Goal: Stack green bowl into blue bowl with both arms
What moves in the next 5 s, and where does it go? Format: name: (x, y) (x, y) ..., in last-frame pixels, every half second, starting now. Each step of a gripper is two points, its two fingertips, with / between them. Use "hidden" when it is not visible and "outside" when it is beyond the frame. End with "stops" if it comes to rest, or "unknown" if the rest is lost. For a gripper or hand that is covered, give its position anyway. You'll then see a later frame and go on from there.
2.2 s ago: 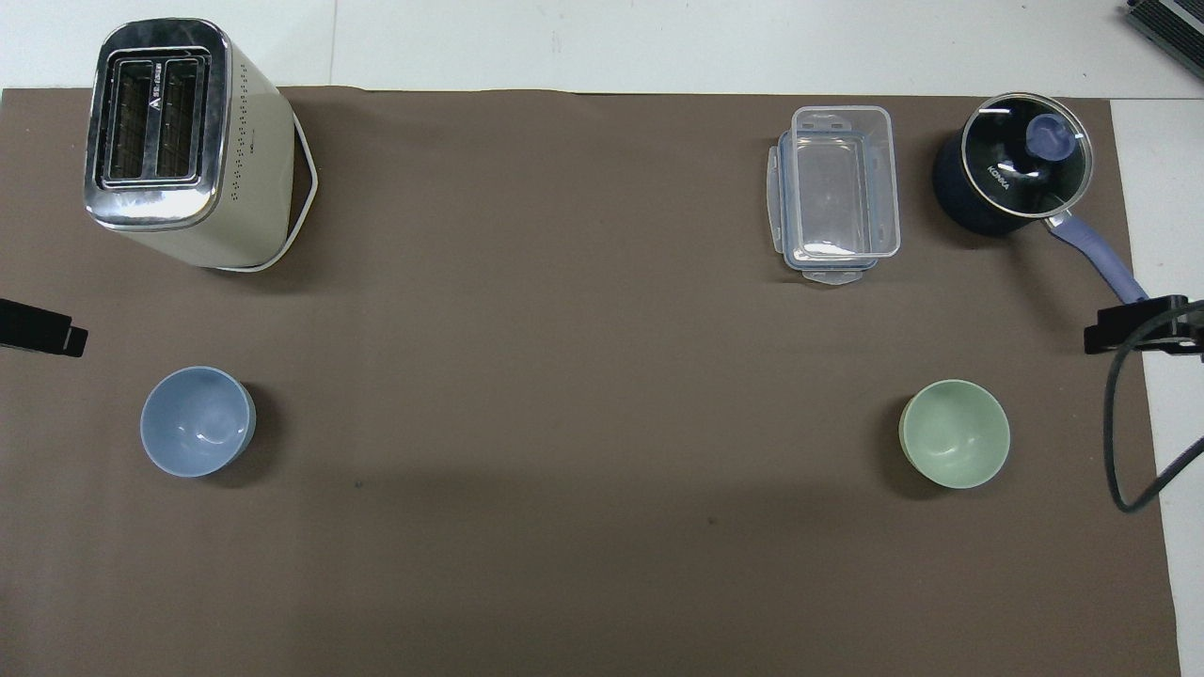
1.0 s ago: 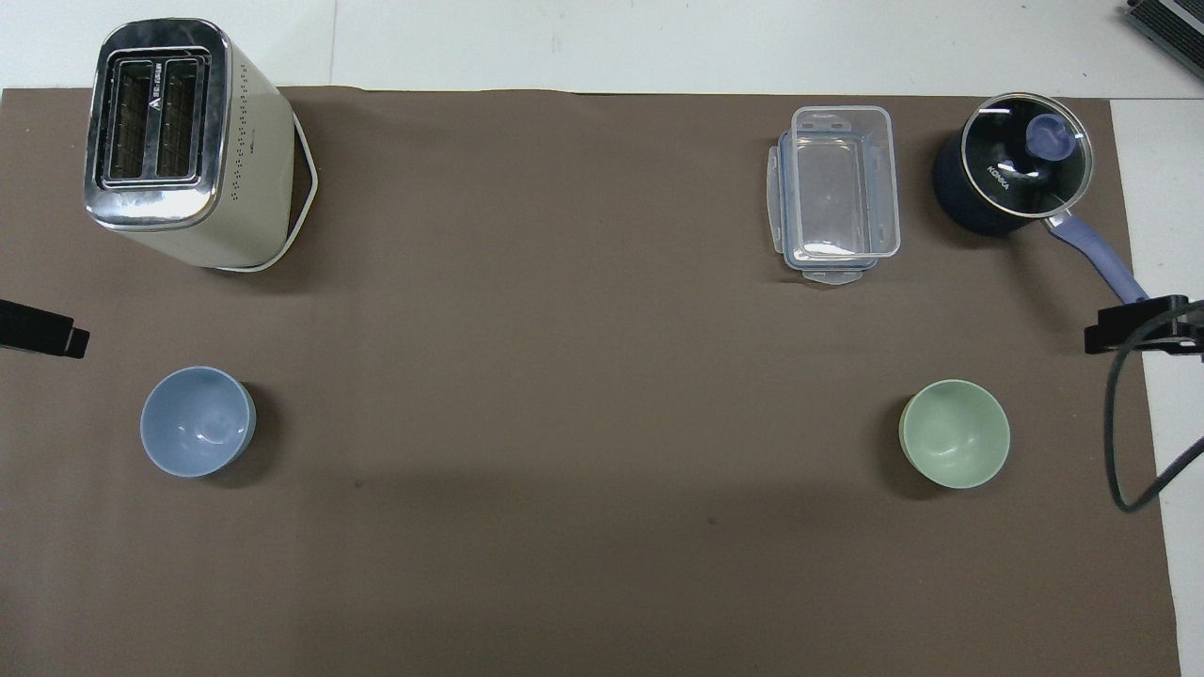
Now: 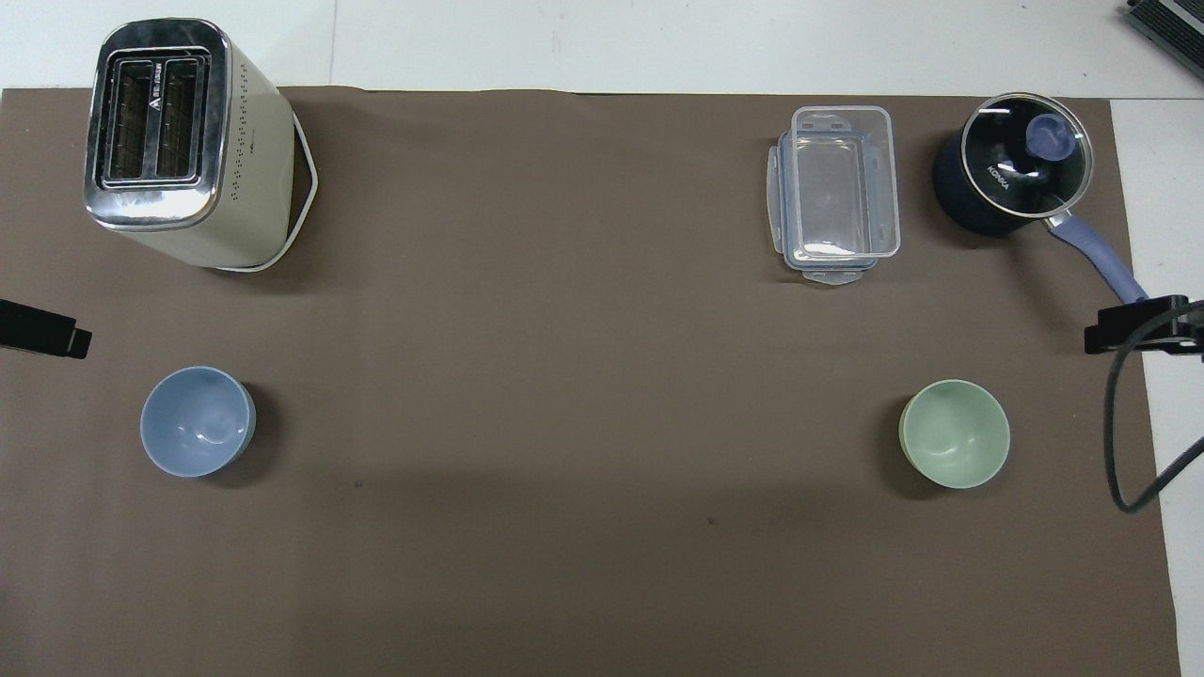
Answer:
blue bowl: (198, 421) (198, 421) (198, 421) (198, 421) (198, 421) (198, 421) (198, 421) (198, 421) (200, 429) (254, 425) (356, 419)
robot's left gripper: (76, 343)/outside (76, 343)/outside (76, 343)/outside (76, 343)/outside (88, 353)/outside (109, 382)/(31, 370) (169, 409)/(102, 401) (168, 422)/(122, 418) (160, 424)/(156, 423) (160, 414)/(158, 413) (310, 410)/(306, 409)

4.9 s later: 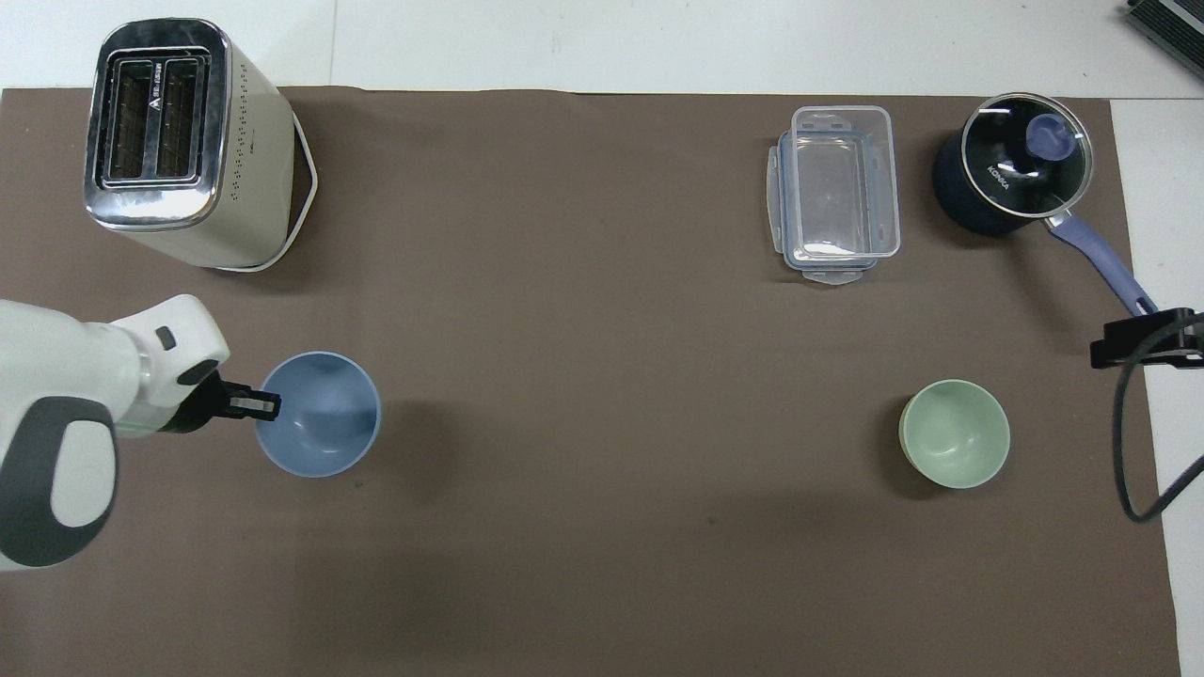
blue bowl: (318, 414) (449, 427) (524, 435) (577, 441) stops
green bowl: (954, 434) (954, 434) (954, 434) (954, 434) (954, 434) (953, 434) (952, 427) (966, 393) (986, 378) (905, 374) (707, 388)
robot's left gripper: (270, 404)/(267, 404) (438, 425)/(435, 424) (532, 443)/(529, 443) (546, 434)/(512, 434) (491, 365)/(418, 364) (268, 344)/(179, 329) (151, 311)/(50, 296) (134, 315)/(30, 296) (80, 315)/outside stops
robot's right gripper: outside/(1100, 355) outside/(1106, 341) (1147, 339)/(1054, 342) (1090, 367)/(1012, 374) (1041, 393)/(972, 402) (1018, 404)/(953, 413) (988, 408)/(971, 410) (1017, 385)/(1014, 385) (1038, 363)/(1034, 364) (904, 366)/(899, 366) (720, 392)/(716, 392)

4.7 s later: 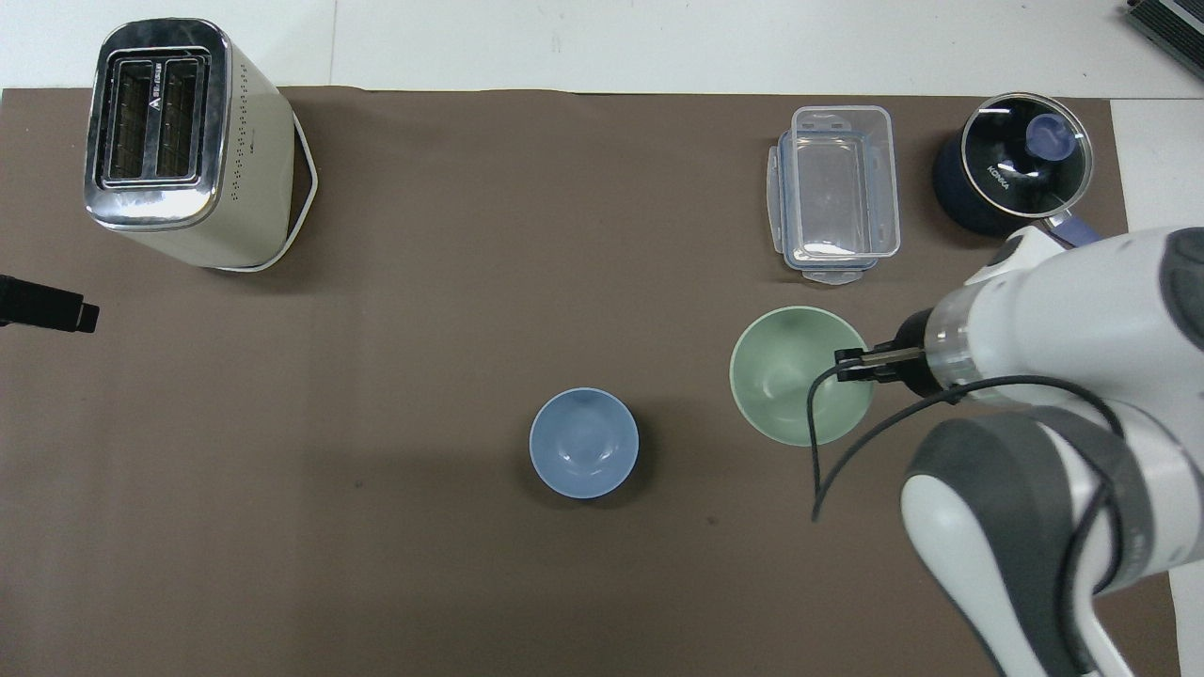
green bowl: (800, 376) (658, 395) (623, 416) (590, 433) (574, 443) stops
robot's right gripper: (840, 372)/(836, 372) (696, 401)/(692, 401) (660, 426)/(657, 426) (638, 438)/(634, 438) (627, 440)/(623, 440) (629, 444)/(625, 444) (632, 444)/(625, 444) (660, 433)/(599, 433) (737, 378)/(658, 376) (810, 328)/(718, 318) (886, 301)/(783, 283)

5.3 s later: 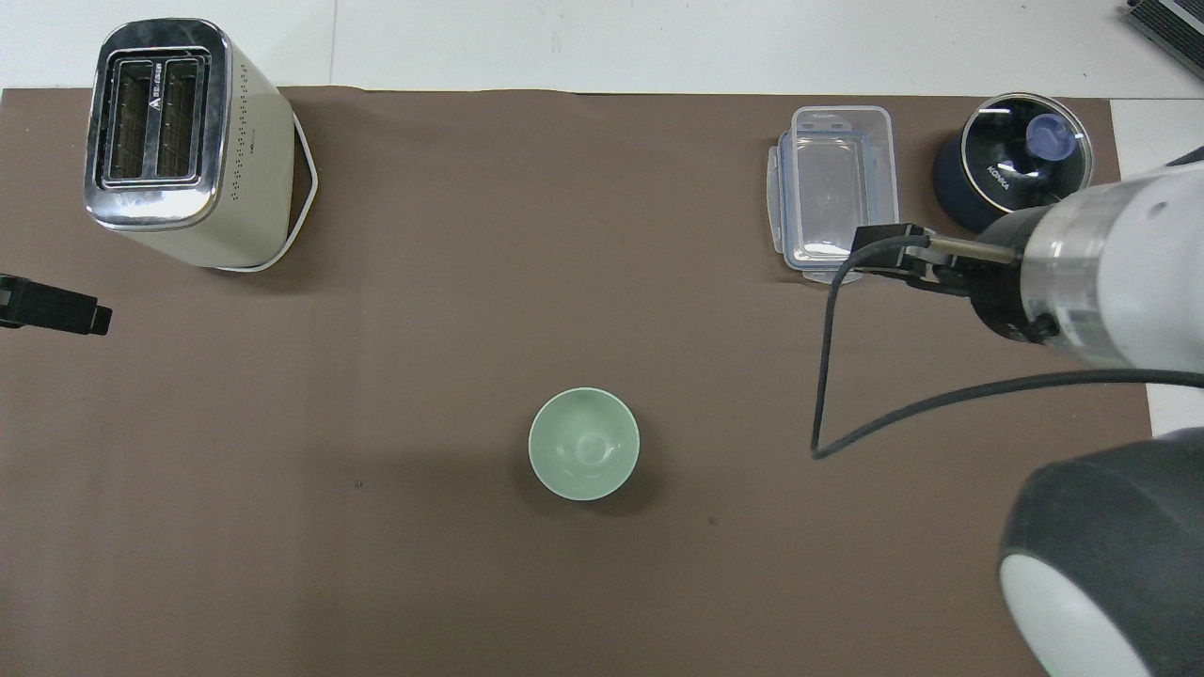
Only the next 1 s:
robot's right gripper: (974, 287)/(866, 258) (1197, 311)/(1087, 258) outside/(1170, 332)

